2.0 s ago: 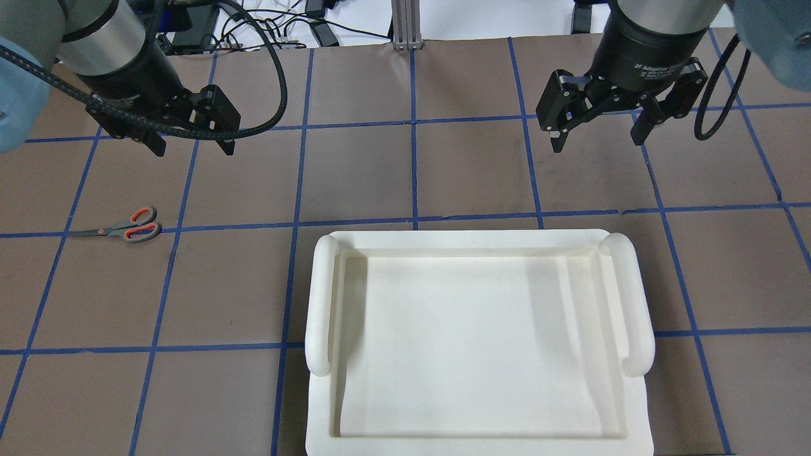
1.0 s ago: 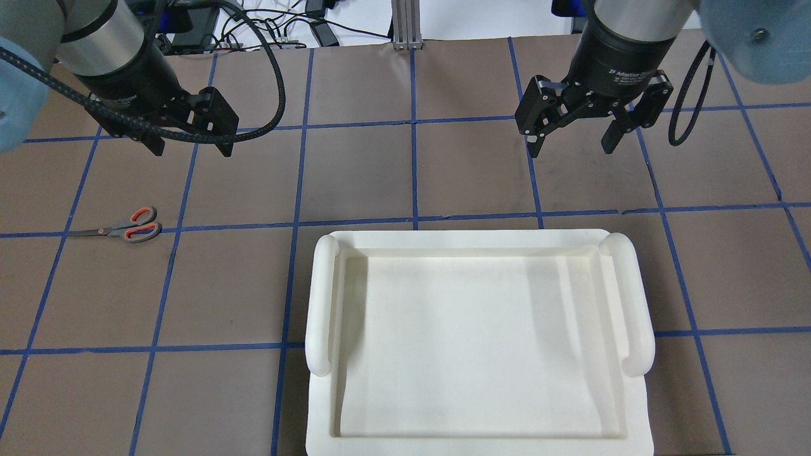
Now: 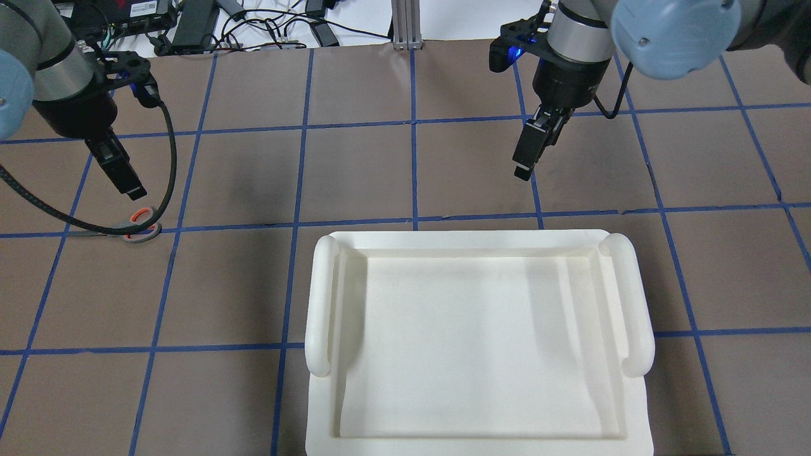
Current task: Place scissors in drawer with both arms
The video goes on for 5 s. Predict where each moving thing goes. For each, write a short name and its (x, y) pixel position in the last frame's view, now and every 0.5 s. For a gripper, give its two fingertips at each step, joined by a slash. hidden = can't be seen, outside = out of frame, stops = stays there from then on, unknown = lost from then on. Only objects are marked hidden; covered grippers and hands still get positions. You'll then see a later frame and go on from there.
wooden drawer with white handle: hidden hidden hidden hidden hidden hidden hidden hidden (456, 312) (455, 290) (453, 276)
robot's left gripper: (120, 158)/(142, 196) (105, 169)/(101, 209) (102, 183)/(90, 222) (104, 191)/(91, 229) (107, 201)/(96, 236) (114, 212)/(103, 244) (119, 216)/(109, 246) (120, 224)/(115, 240) stops
robot's right gripper: (522, 175)/(548, 143) (519, 183)/(527, 148) (482, 208)/(483, 172) (459, 234)/(454, 198) (454, 244)/(449, 209) (452, 255)/(447, 220) (452, 261)/(447, 228) (455, 252)/(450, 225) (450, 232)/(446, 209) (447, 210)/(443, 187) (445, 196)/(441, 173)

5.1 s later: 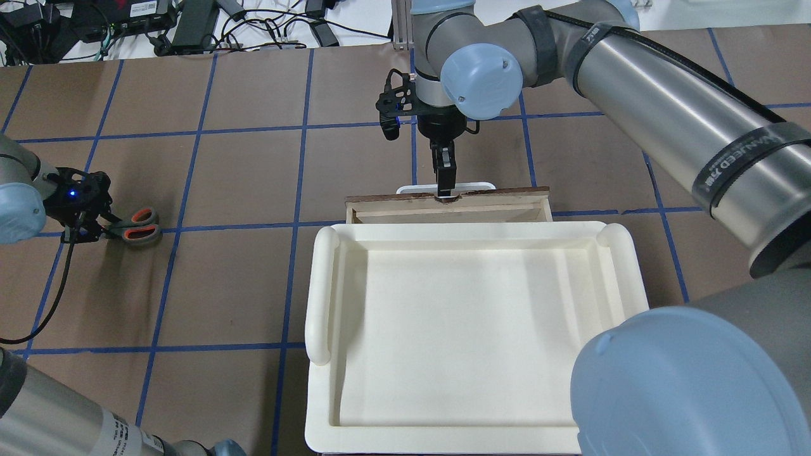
scissors with orange-grey handles: (124, 228) (123, 213) (122, 188) (132, 179) (150, 173) (169, 171) (196, 169) (267, 167) (345, 169) (396, 181) (432, 196)
wooden drawer with white handle: (452, 275) (448, 258) (446, 247) (451, 239) stops
robot's left gripper: (120, 224)/(116, 236) (121, 210)/(116, 223) (119, 185)/(113, 198) (134, 173)/(128, 186) (148, 168)/(141, 182) (160, 167)/(154, 181) (190, 166)/(184, 180) (260, 161)/(254, 176) (336, 167)/(333, 183) (397, 178)/(396, 194) (426, 198)/(425, 214)
robot's right gripper: (444, 194)/(441, 172) (438, 179)/(435, 156) (436, 168)/(434, 144) (443, 159)/(440, 134) (441, 152)/(439, 126) (441, 133)/(440, 103) (468, 103)/(483, 59) (535, 116)/(575, 77) (544, 144)/(610, 132) (553, 156)/(624, 154) (554, 157)/(626, 157)

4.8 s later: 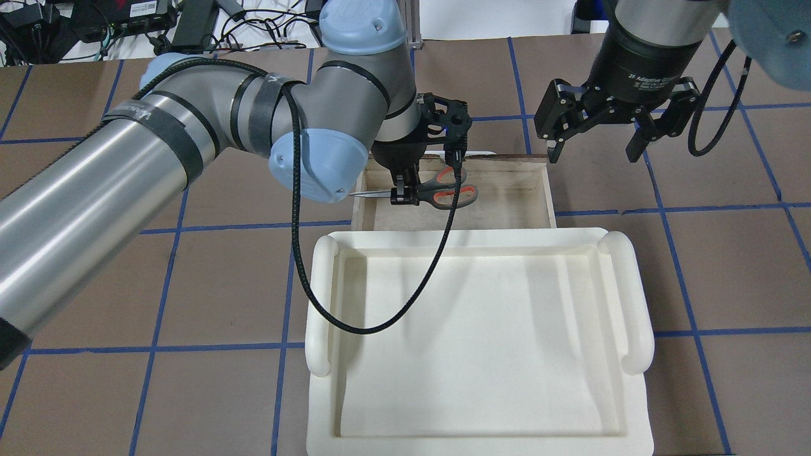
scissors with orange-grey handles: (427, 191) (437, 201) (447, 212) stops
robot's left gripper: (414, 187)/(413, 203) (432, 206)/(431, 222) (440, 212)/(439, 227) (443, 201)/(443, 233) (433, 171)/(436, 218) (365, 113)/(378, 160) (240, 81)/(272, 118) (183, 112)/(238, 128) (175, 135)/(236, 139) stops

